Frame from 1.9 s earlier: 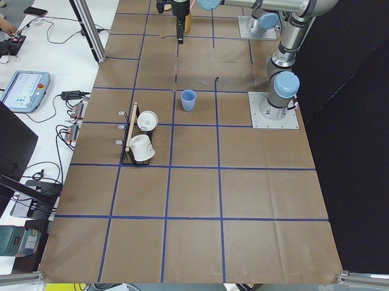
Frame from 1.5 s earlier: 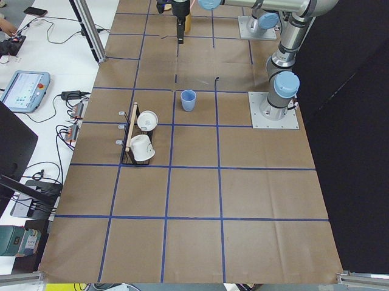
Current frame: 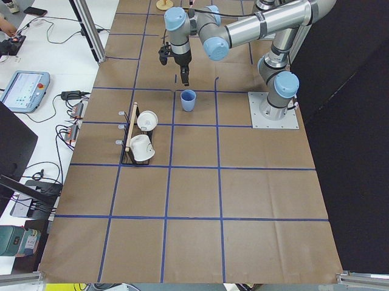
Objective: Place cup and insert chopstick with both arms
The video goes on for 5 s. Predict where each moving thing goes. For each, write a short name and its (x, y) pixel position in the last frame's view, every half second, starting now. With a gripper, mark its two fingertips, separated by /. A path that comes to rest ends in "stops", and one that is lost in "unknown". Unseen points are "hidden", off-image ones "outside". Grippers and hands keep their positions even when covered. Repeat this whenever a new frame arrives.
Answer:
light blue cup: (188, 101) (188, 101) (188, 101) (188, 100) (186, 99) (184, 96) (173, 76) (171, 63) (175, 56) (177, 53) (177, 53)
robot's left gripper: (187, 86)/(187, 73) (190, 100)/(190, 87) (189, 106)/(190, 93) (189, 108)/(189, 96) (189, 105)/(189, 103) (184, 101)/(184, 100) (171, 80)/(171, 80) (172, 59)/(172, 58) (177, 55)/(177, 54) (179, 59)/(179, 58) (179, 56)/(177, 48)
robot's right gripper: (191, 7)/outside (195, 9)/(192, 1) (195, 10)/(192, 2) (195, 10)/(192, 4) (193, 8)/(193, 6) (192, 6)/(192, 5) (191, 4)/(191, 4) outside outside outside outside

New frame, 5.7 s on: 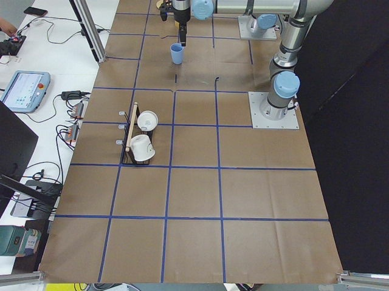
pink chopstick: hidden hidden (177, 23) (179, 28) (181, 36) (181, 39) (181, 43) (181, 49) stops
robot's right gripper: outside outside (183, 6)/(183, 6) (185, 15)/(186, 14) (187, 21)/(187, 20) (186, 25)/(186, 24) (185, 28)/(185, 27) (184, 30)/(185, 26) (177, 24)/(178, 16) (178, 15)/(178, 6) (189, 1)/outside

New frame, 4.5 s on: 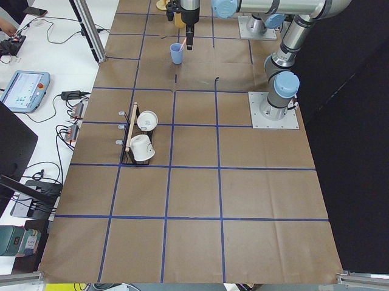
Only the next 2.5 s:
robot's right gripper: (179, 15)/(178, 6) (190, 1)/outside outside outside outside outside

